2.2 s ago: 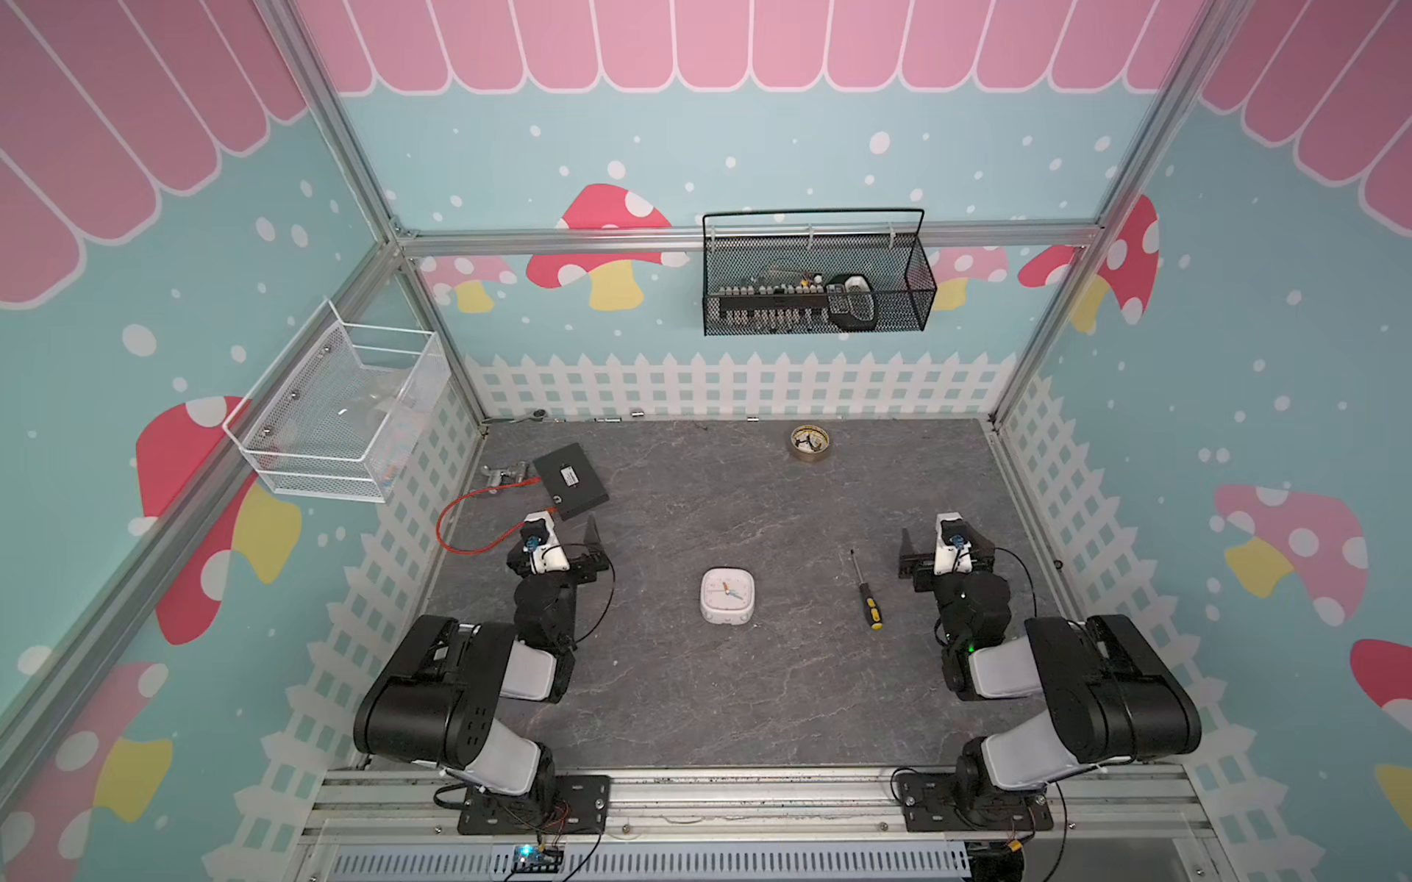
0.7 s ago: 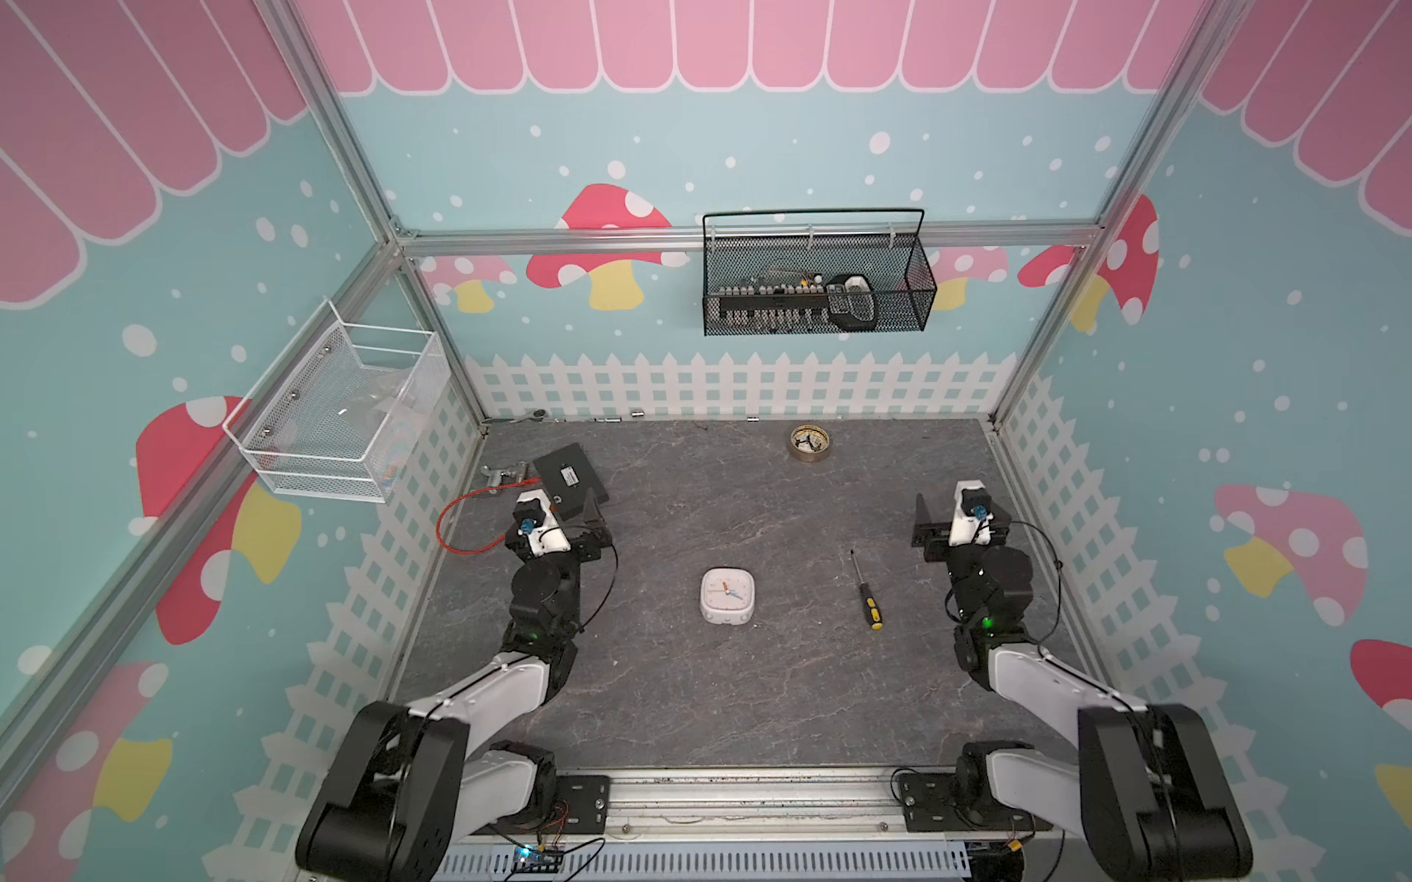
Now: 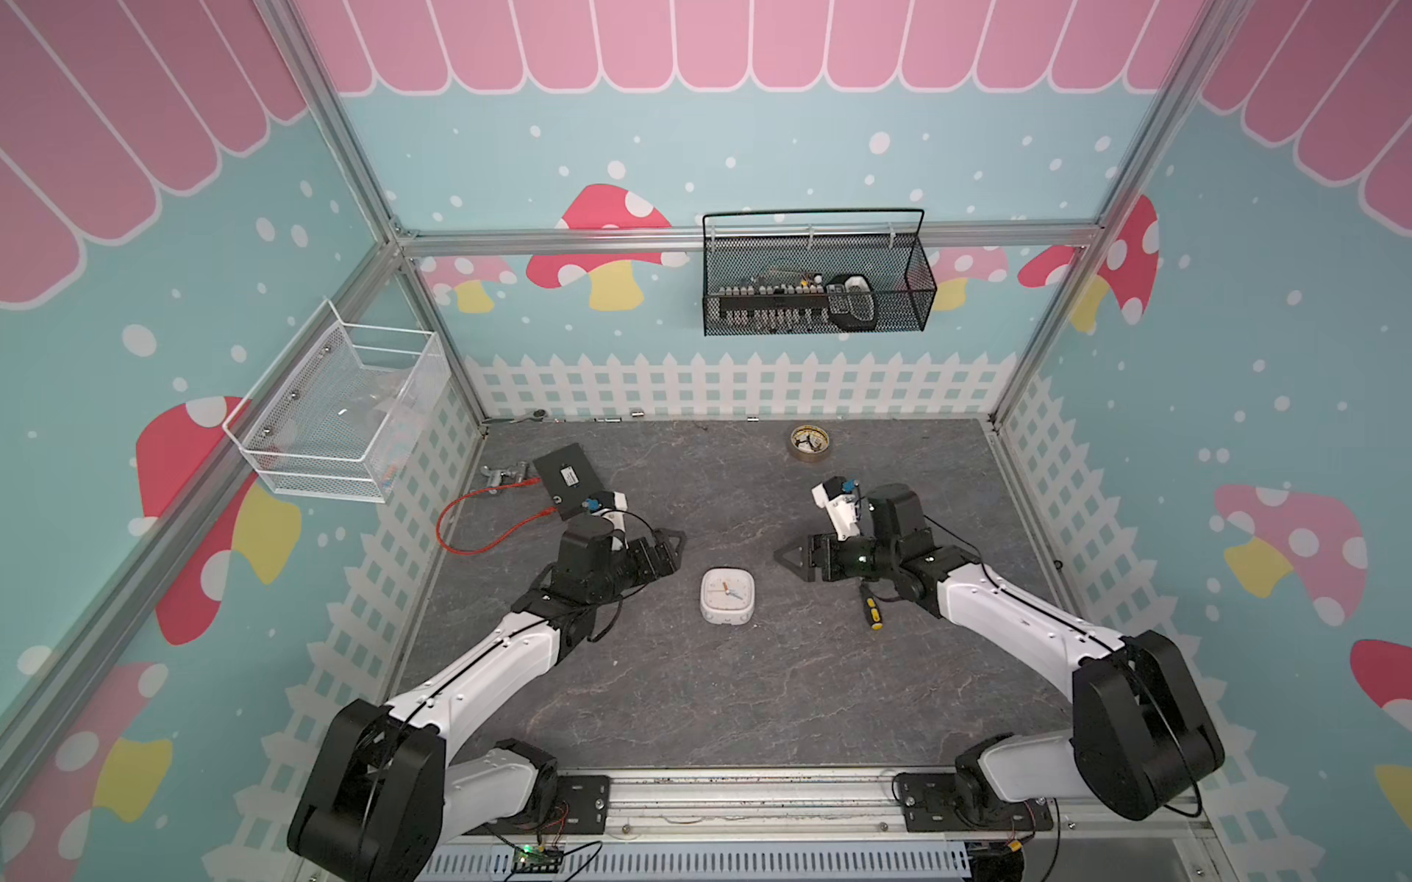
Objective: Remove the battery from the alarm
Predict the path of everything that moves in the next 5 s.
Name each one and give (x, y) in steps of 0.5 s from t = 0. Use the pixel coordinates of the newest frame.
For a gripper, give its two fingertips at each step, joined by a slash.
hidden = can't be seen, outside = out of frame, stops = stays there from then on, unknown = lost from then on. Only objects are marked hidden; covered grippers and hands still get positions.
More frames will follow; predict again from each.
robot's left gripper: (642, 551)/(684, 537) (679, 607)/(709, 585) (698, 609)/(720, 587) (702, 610)/(714, 597) (711, 554)/(727, 549) (721, 584)/(739, 592) (713, 609)/(723, 621) (727, 614)/(756, 646) (698, 527)/(725, 531) (717, 517)/(719, 517) (720, 563)/(721, 563)
robot's right gripper: (776, 554)/(805, 551) (750, 599)/(779, 599) (745, 589)/(757, 590) (739, 585)/(749, 586) (769, 550)/(797, 551) (854, 522)/(893, 523) (885, 530)/(927, 532) (885, 531)/(931, 533) (851, 572)/(860, 572) (745, 664)/(746, 664) (716, 638)/(717, 638)

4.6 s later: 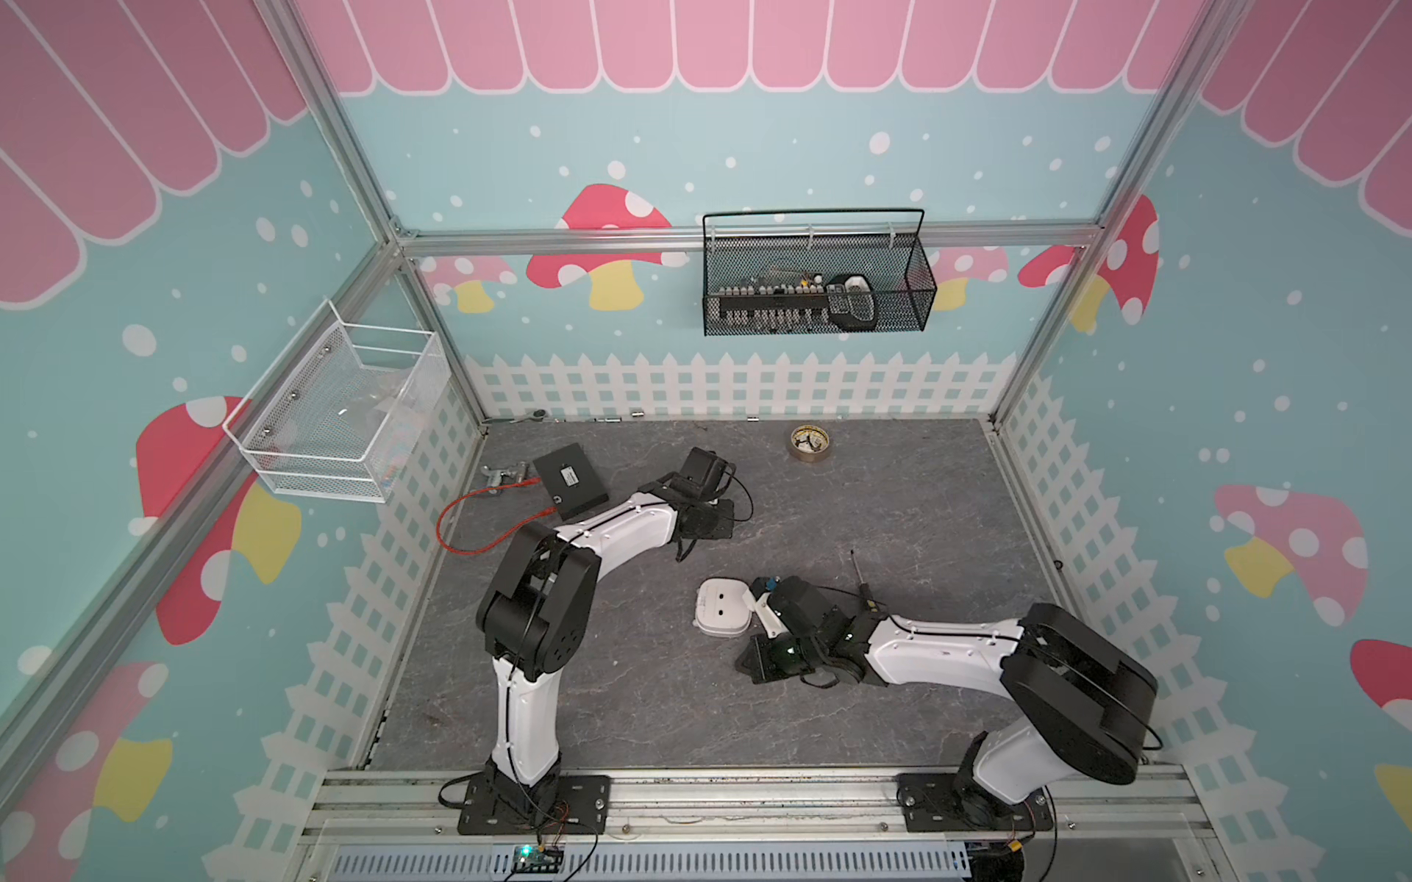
white alarm clock: (721, 606) (729, 599) (737, 592) (739, 591) (741, 589) (755, 636) (761, 650) (763, 653) (758, 642) (764, 620) (770, 611)
small white battery cover: (737, 602) (743, 591) (749, 580) (750, 578) (748, 574) (762, 621) (769, 635) (772, 637) hidden (781, 598) (781, 598)
robot's left gripper: (719, 522)/(720, 522) (716, 570)/(717, 570) (697, 605)/(698, 605) (709, 535)/(710, 535) (716, 568)/(718, 568) (727, 620)/(729, 620) (732, 636)/(733, 636) (737, 629)/(738, 629) (736, 638)/(737, 638) (729, 637)/(736, 637) (750, 545)/(770, 544)
robot's right gripper: (737, 664)/(738, 664) (719, 637)/(721, 637) (754, 616)/(755, 616) (774, 621)/(775, 621) (764, 607)/(769, 607) (768, 591)/(773, 590) (773, 577)/(782, 575) (802, 694)/(809, 693) (773, 674)/(780, 673) (768, 657)/(799, 651) (791, 641)/(825, 651)

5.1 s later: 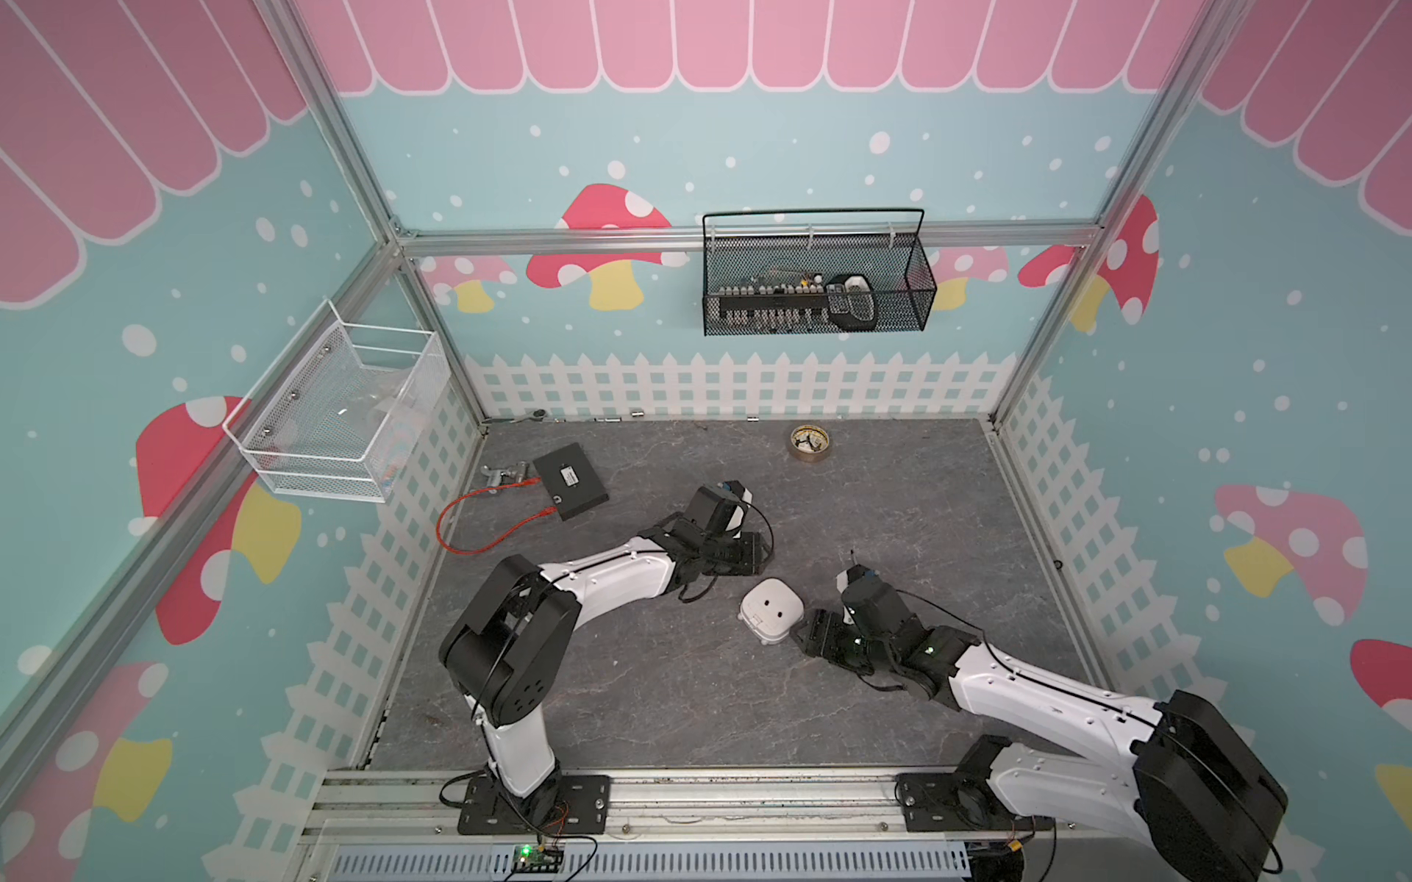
white alarm clock: (770, 611) (770, 611) (770, 611) (759, 609) (776, 640) (774, 652) (767, 653) (754, 651) (730, 642) stops
small white battery cover: (781, 598) (781, 598) (781, 598) (764, 592) (774, 623) (773, 636) (765, 637) (758, 634) (744, 635) stops
robot's left gripper: (753, 555)/(773, 555) (757, 580)/(776, 580) (761, 583)/(776, 583) (738, 592)/(751, 591) (744, 638)/(757, 637) (735, 654)/(749, 652) (739, 653)/(749, 650) (733, 676)/(742, 671) (728, 685)/(748, 673) (682, 629)/(705, 616) (693, 649)/(719, 636)
robot's right gripper: (792, 631)/(823, 643) (782, 619)/(805, 633) (776, 618)/(794, 630) (776, 603)/(787, 609) (752, 570)/(761, 574) (783, 548)/(798, 553) (812, 687)/(826, 691) (782, 680)/(798, 682) (760, 631)/(774, 632) (759, 607)/(775, 607) (753, 612)/(768, 611)

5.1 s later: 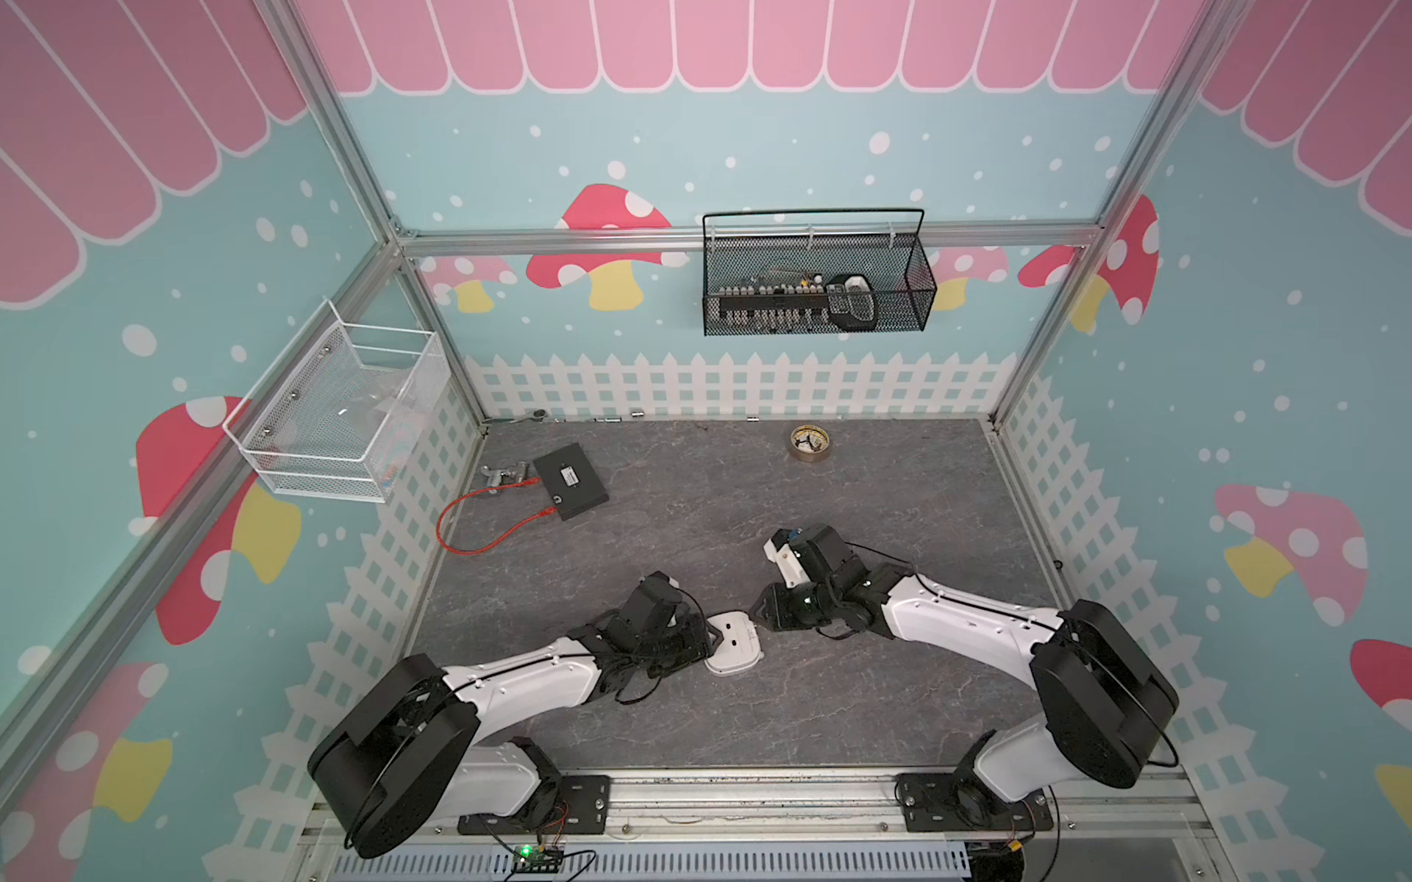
robot's left gripper: (696, 649)/(721, 638) (708, 645)/(727, 637) (710, 644)/(728, 635) (714, 638)/(730, 631) (715, 635)/(730, 628) (724, 635)/(739, 628) (724, 635)/(738, 628) (691, 642)/(716, 632) (643, 607)/(666, 591) stops
robot's right gripper: (750, 614)/(764, 614) (748, 631)/(761, 631) (751, 634)/(763, 634) (751, 628)/(762, 628) (752, 620)/(760, 623) (738, 624)/(742, 626) (760, 571)/(771, 570) (753, 581)/(773, 572) (728, 634)/(752, 607) (729, 633)/(745, 609) (731, 630)/(740, 616)

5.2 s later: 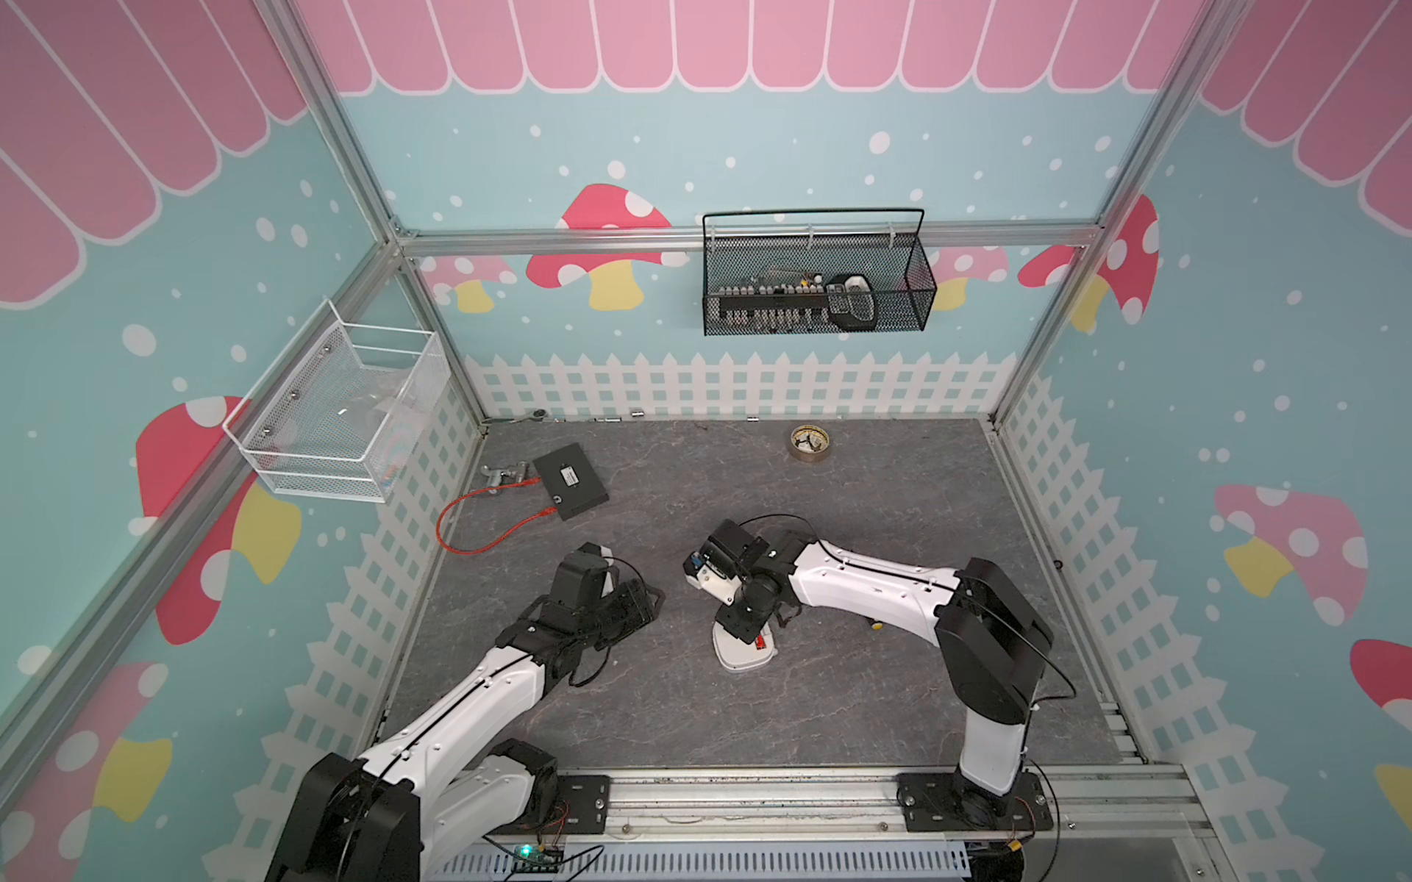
small white battery cover: (748, 628) (748, 628) (748, 628) (748, 628) (748, 628) (748, 628) (748, 628) (748, 628) hidden hidden (812, 589)
robot's right gripper: (731, 628)/(741, 614) (766, 581)/(785, 568) (726, 629)/(746, 604) (725, 630)/(736, 613) (726, 626)/(732, 618) (729, 627)/(733, 621) (730, 630)/(735, 624) (731, 622)/(732, 621) (790, 550)/(792, 549) (805, 591)/(808, 590) (810, 563)/(833, 558)

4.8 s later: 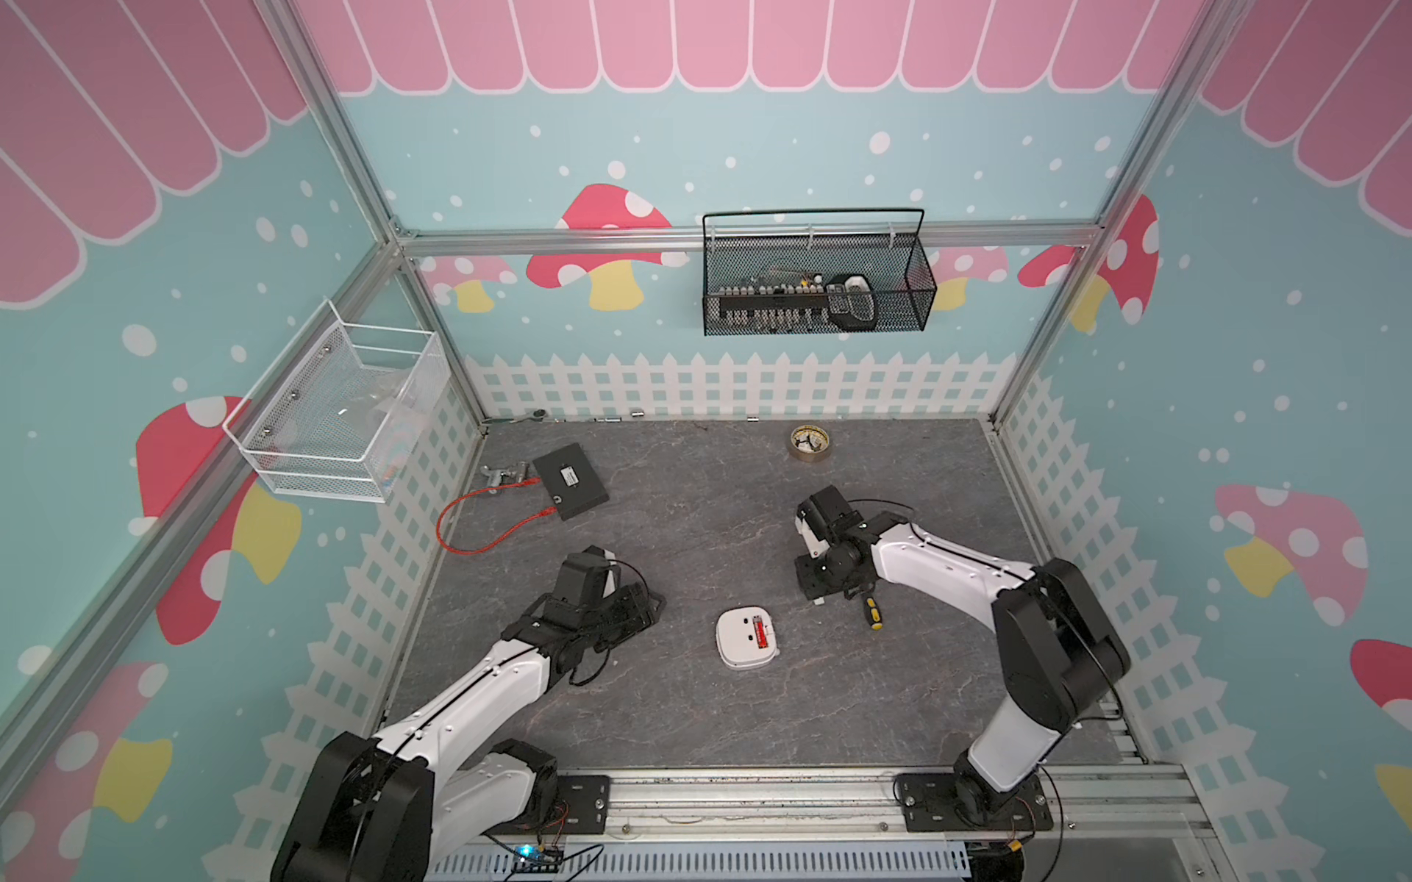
white alarm clock: (746, 637) (746, 637) (747, 630) (750, 611) (752, 599) stops
black and yellow screwdriver: (865, 593) (865, 593) (865, 593) (865, 593) (865, 593) (865, 593) (861, 578) (845, 520) (785, 550) (751, 574) (746, 576)
robot's left gripper: (640, 616)/(664, 601) (704, 650)/(725, 643) (718, 632)/(739, 625) (733, 578)/(752, 571) (703, 542)/(734, 532) (679, 570)/(711, 560) (675, 568)/(705, 558) (686, 562)/(715, 553) (711, 521)/(725, 516) (718, 521)/(726, 518) (722, 530)/(725, 528)
robot's right gripper: (802, 585)/(825, 579) (801, 602)/(803, 602) (773, 624)/(775, 623) (765, 630)/(767, 630) (783, 608)/(812, 599) (848, 606)/(889, 598) (859, 609)/(870, 607) (844, 538)/(851, 536) (781, 572)/(786, 568) (754, 594)/(756, 589) (751, 595)/(754, 591)

